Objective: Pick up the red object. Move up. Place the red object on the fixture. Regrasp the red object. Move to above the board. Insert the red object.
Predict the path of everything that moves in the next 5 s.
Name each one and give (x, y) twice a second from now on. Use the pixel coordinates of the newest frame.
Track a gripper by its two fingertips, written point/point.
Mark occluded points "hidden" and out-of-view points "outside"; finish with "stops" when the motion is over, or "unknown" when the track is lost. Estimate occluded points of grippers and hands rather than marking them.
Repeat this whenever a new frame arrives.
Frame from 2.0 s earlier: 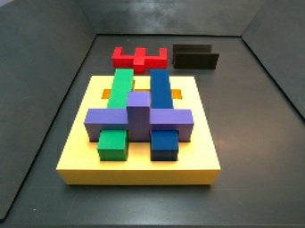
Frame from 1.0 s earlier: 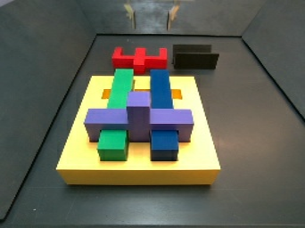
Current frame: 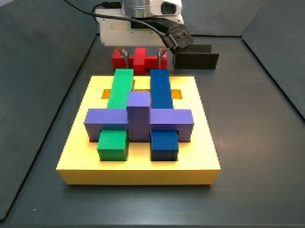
red three-pronged block: (140, 60) (140, 60) (140, 60) (140, 60) (141, 60) (142, 59) (141, 57) (144, 42) (153, 31) (170, 23) (184, 20)
robot gripper: (128, 68)/(159, 69) (127, 69)/(158, 69) (126, 69)/(157, 70) (129, 71)/(153, 71) (134, 71)/(147, 71) (134, 70)/(148, 70) (134, 68)/(147, 68) (135, 53)/(150, 53) (145, 40)/(160, 41) (161, 30)/(177, 30) (175, 24)/(190, 23)

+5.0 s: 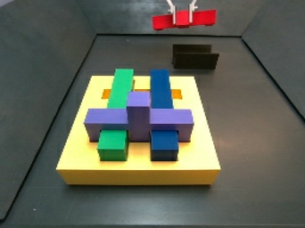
red three-pronged block: (184, 20) (192, 22) (199, 26) (202, 33) (199, 39) (196, 44) (198, 45) (199, 46) (199, 48) stops
robot gripper: (175, 24)/(190, 23) (184, 22)/(199, 20) (193, 22)/(208, 20) (196, 31)/(211, 29) (194, 36)/(208, 35) (192, 42)/(206, 40) (195, 43)/(209, 42) (194, 43)/(212, 42) (191, 44)/(216, 43) (188, 45)/(220, 44) (191, 26)/(226, 23)

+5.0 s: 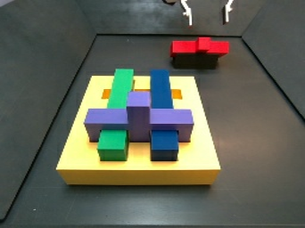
robot gripper: (191, 26)/(226, 23) (191, 21)/(226, 20) (190, 21)/(224, 20) (190, 21)/(223, 19) (190, 24)/(221, 21) (189, 29)/(220, 28) (189, 35)/(220, 34) (188, 41)/(219, 40) (188, 47)/(218, 45) (188, 48)/(218, 46) (191, 47)/(214, 46)

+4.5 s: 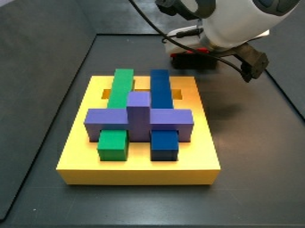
red three-pronged block: (200, 50) (200, 50) (200, 50) (199, 49) (196, 49) (196, 48) (204, 1) hidden hidden hidden hidden
robot gripper: (188, 48)/(218, 46) (191, 47)/(214, 46) (195, 46)/(210, 46) (195, 45)/(209, 45) (192, 45)/(206, 45) (192, 44)/(206, 44) outside outside outside outside outside

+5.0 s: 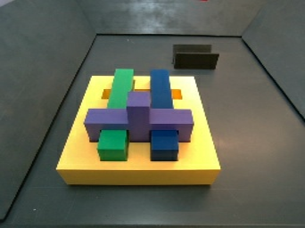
red three-pronged block: hidden hidden (146, 29) (146, 45) (145, 59) (145, 58) (139, 60) (144, 62) (145, 65) (143, 69) (142, 72)
robot gripper: outside outside (133, 17)/(160, 18) (133, 36)/(158, 37) (133, 51)/(157, 52) (133, 52)/(157, 52) (126, 53)/(151, 53) (132, 56)/(155, 56) (133, 59)/(156, 59) (132, 62)/(155, 62) (131, 65)/(154, 65)

